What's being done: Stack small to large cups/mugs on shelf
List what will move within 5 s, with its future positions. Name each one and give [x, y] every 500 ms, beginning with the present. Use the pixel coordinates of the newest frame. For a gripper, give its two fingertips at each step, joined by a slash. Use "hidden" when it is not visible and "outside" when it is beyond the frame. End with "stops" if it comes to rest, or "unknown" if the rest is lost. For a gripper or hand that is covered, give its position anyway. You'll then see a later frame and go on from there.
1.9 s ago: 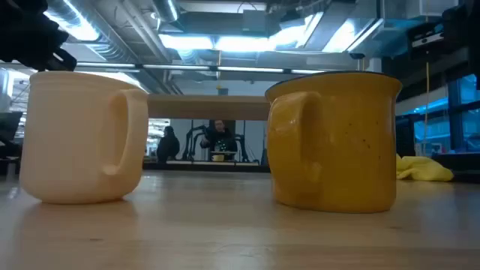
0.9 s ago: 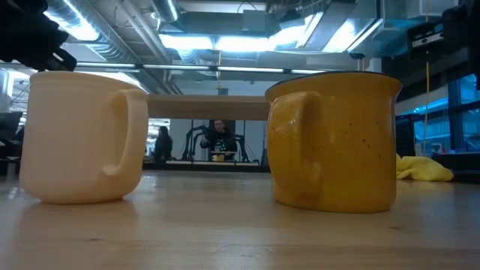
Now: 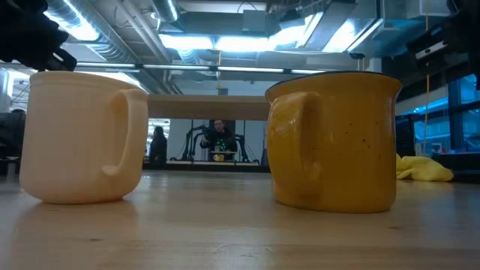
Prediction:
robot's right gripper: outside outside/[419, 5] outside outside outside/[383, 4] outside outside outside outside outside outside

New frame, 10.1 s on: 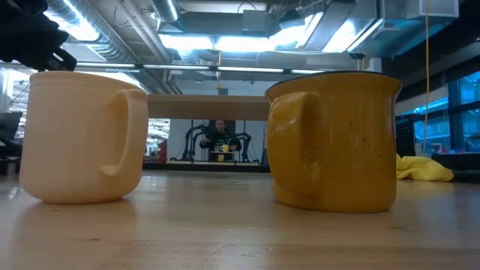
dark grey tumbler: hidden hidden [416, 49] [318, 46] [267, 54] [264, 60] [269, 62] [266, 61] [267, 65] stops
robot's right gripper: outside outside [386, 17]/[385, 18] [297, 18]/[297, 19] [274, 45]/[274, 45] [276, 49]/[277, 50] [280, 52]/[280, 53] [279, 51]/[280, 52] [278, 50]/[281, 53] [274, 51]/[277, 53] [247, 29]/[249, 33]

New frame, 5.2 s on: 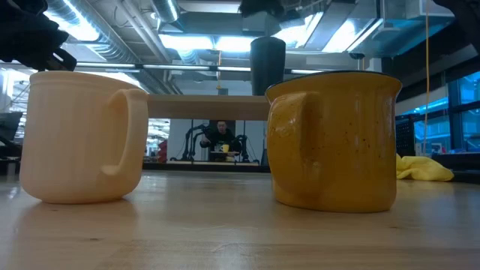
robot's right gripper: [237, 9]/[239, 14] outside outside outside outside [357, 13]/[365, 43] [336, 78]/[351, 93] [333, 96]/[349, 106] [341, 96]/[355, 106] [334, 108]/[350, 117] [330, 117]/[348, 124]

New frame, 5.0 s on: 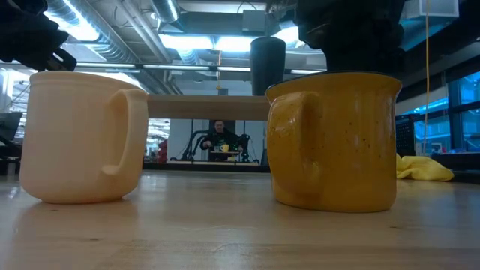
yellow speckled mug: [333, 142] [333, 142] [330, 142] [310, 141] [254, 113] [196, 79] [193, 106] [203, 133] [203, 137] [209, 143] [210, 144]
pale peach mug: [84, 137] [84, 137] [84, 137] [84, 137] [84, 137] [84, 137] [54, 134] stops
robot's left gripper: [64, 37]/[56, 30] [64, 37]/[56, 30] [64, 37]/[56, 30] [64, 37]/[56, 30] [64, 37]/[56, 30] [64, 37]/[56, 30] [64, 37]/[56, 30] [64, 37]/[56, 30] [64, 37]/[56, 31] [64, 35]/[55, 30] [66, 9]/[58, 2]
robot's right gripper: [330, 117]/[348, 124] [330, 136]/[350, 140] [337, 135]/[341, 136] [322, 132]/[325, 134] [259, 103]/[262, 105] [225, 91]/[228, 93] [225, 107]/[228, 109] [225, 105]/[232, 110] [225, 105]/[233, 110] [229, 111]/[236, 116] [230, 113]/[237, 117]

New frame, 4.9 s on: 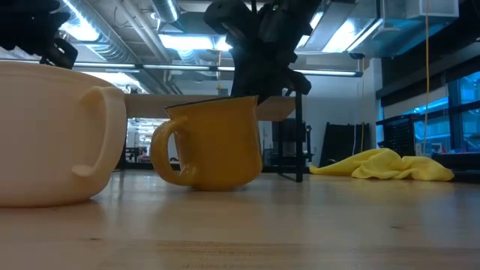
yellow speckled mug: [209, 143] [213, 145] stops
robot's left gripper: [65, 15]/[57, 7] outside outside outside outside outside outside outside outside [166, 37]/[157, 35] [187, 80]/[179, 82]
robot's right gripper: [229, 113]/[236, 117] [233, 116]/[240, 120] [236, 119]/[248, 124] [242, 121]/[254, 125] [236, 117]/[248, 122] [196, 14]/[208, 23] outside outside outside outside outside

